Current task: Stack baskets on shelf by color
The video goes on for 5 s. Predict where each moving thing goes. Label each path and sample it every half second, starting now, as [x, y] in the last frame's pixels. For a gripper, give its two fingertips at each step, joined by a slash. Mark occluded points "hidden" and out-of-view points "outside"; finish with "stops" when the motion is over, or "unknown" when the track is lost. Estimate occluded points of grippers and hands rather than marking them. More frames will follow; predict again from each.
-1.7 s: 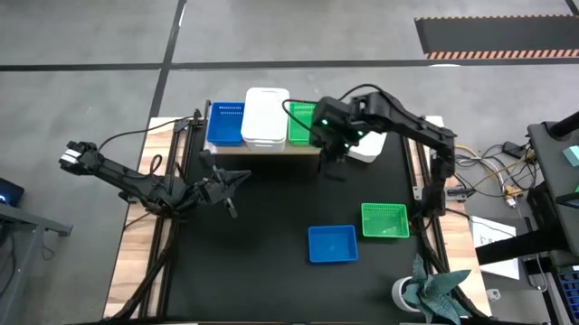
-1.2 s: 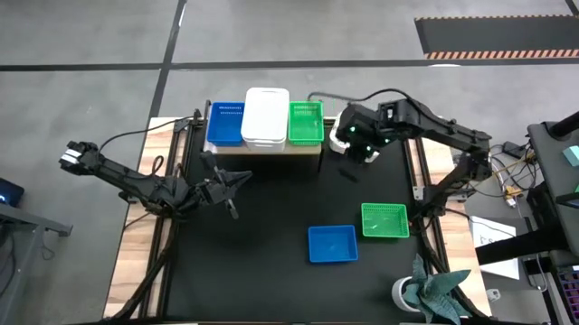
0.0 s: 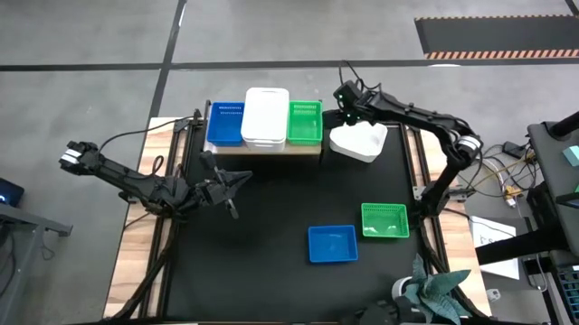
white plastic basket: [358, 138] [358, 138] [358, 138] [358, 138] [358, 138] [358, 138] [357, 140] [362, 144] [367, 150] stops
right gripper: [347, 120]/[371, 125] [349, 122]/[374, 128] [350, 123]/[376, 131] [351, 125]/[374, 136] [352, 127]/[375, 137] [353, 127]/[375, 138] [353, 130]/[372, 138] [360, 134]/[377, 137] [362, 142]/[379, 142] [355, 149]/[376, 154] [350, 149]/[370, 158]

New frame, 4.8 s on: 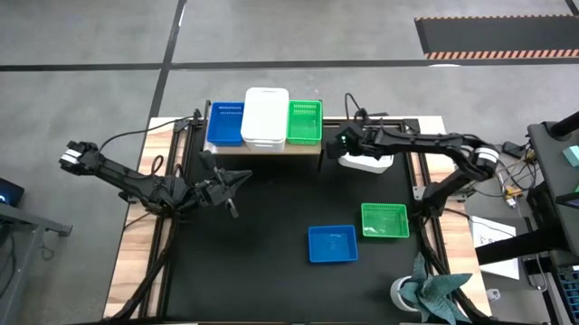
white plastic basket: [366, 150] [369, 148] [369, 141] [377, 129] [365, 107] [332, 100] [310, 102] [284, 103] [269, 101] [264, 94] [265, 97]
left gripper: [252, 171]/[252, 173] [252, 171]/[252, 173] [252, 171]/[252, 173] [252, 171]/[252, 173] [252, 171]/[252, 173] [252, 171]/[252, 173] [252, 171]/[252, 174] [252, 172]/[252, 174] [252, 172]/[252, 174] [238, 161]/[239, 163] [233, 147]/[235, 150]
right gripper: [351, 149]/[374, 158] [349, 148]/[365, 157] [349, 147]/[355, 151] [357, 136]/[361, 139] [353, 123]/[357, 126] [328, 119]/[332, 122] [309, 120]/[312, 123] [288, 127]/[291, 129] [275, 129]/[279, 132] [269, 123]/[272, 126] [269, 124]/[272, 127]

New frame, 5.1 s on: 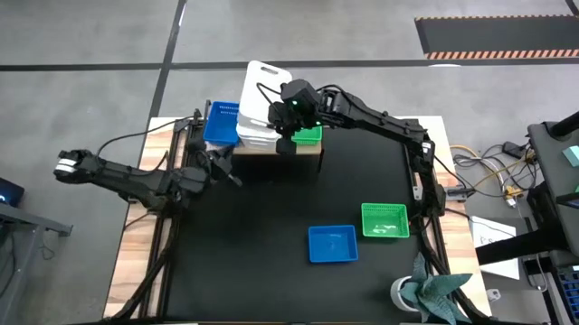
white plastic basket: [265, 97] [268, 102] [268, 108] stops
right gripper: [269, 125]/[272, 127] [272, 129]/[276, 132] [274, 127]/[281, 134] [289, 120]/[293, 136] [325, 138]/[326, 157] [339, 174]/[340, 188] [342, 178]/[343, 190] [341, 177]/[341, 190] [341, 179]/[342, 192] [342, 182]/[342, 195] [342, 187]/[343, 199]

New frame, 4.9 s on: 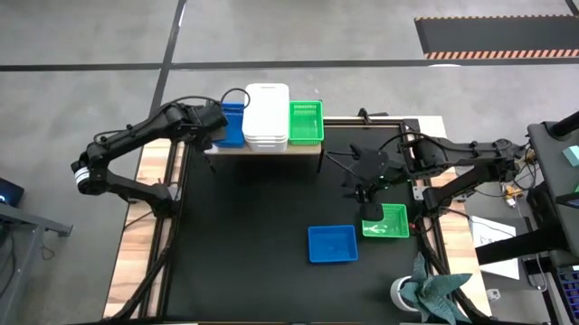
blue plastic tray basket: [333, 244] [333, 244] [333, 244] [333, 244] [333, 244] [333, 244] [333, 244] [333, 244] [329, 243] [310, 237] [299, 228]
left gripper: [224, 139]/[226, 141] [232, 164]/[236, 169] [240, 189]/[245, 198] [264, 223]/[271, 240] [280, 235]/[283, 258] [289, 244]/[291, 269] [306, 246]/[298, 269] [313, 243]/[304, 262] [309, 245]/[306, 252] [293, 235]/[290, 243] [286, 227]/[284, 244]
right gripper: [342, 184]/[343, 197] [341, 197]/[343, 210] [340, 211]/[343, 223] [337, 221]/[340, 233] [336, 232]/[340, 243] [340, 234]/[343, 244] stops

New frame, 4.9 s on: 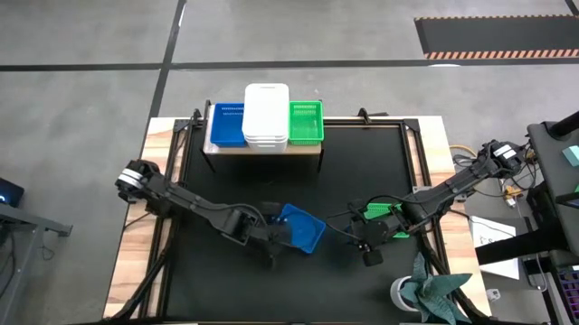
blue plastic tray basket: [299, 228] [299, 228] [299, 228] [299, 228] [299, 228] [305, 223] [295, 227] [274, 212] [247, 184] [214, 138] [204, 119]
left gripper: [284, 227]/[280, 244] [295, 225]/[301, 247] [301, 225]/[305, 247] [302, 229]/[302, 245] [302, 234]/[301, 240] [301, 233]/[301, 237] [281, 232]/[279, 235] [257, 215]/[255, 217] [228, 188]/[225, 190] [195, 144]/[192, 146] [187, 126]/[184, 128]
right gripper: [344, 233]/[346, 244] [340, 227]/[346, 243] [339, 224]/[346, 242] [339, 223]/[346, 241] [339, 223]/[346, 241] [339, 223]/[346, 241] [333, 225]/[341, 242] [331, 216]/[337, 231] [335, 209]/[337, 219] stops

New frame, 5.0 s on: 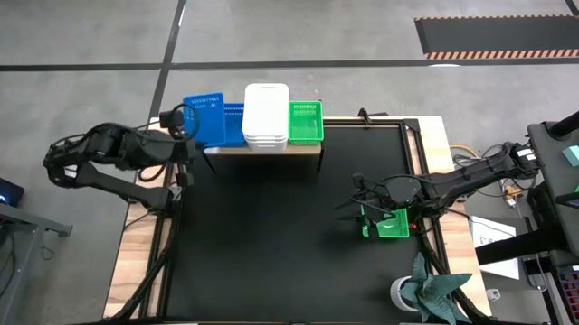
blue plastic tray basket: [204, 119] [215, 112] [222, 112] [229, 113] [228, 117] [229, 121] stops
left gripper: [187, 126]/[184, 128] [199, 118]/[195, 120] [206, 119]/[203, 121] [214, 119]/[210, 121] [213, 122]/[209, 124] [217, 122]/[207, 125] [220, 122]/[207, 127] [224, 125]/[209, 132] [233, 138]/[223, 145] [248, 173]/[244, 177] [258, 193]/[257, 196]
right gripper: [335, 209]/[337, 219] [334, 208]/[336, 218] [334, 208]/[336, 218] [334, 208]/[336, 218] [334, 208]/[336, 218] [334, 208]/[336, 218] [334, 208]/[336, 218] [334, 207]/[336, 218] [336, 207]/[338, 218] [335, 220]/[338, 229] [334, 227]/[337, 236]

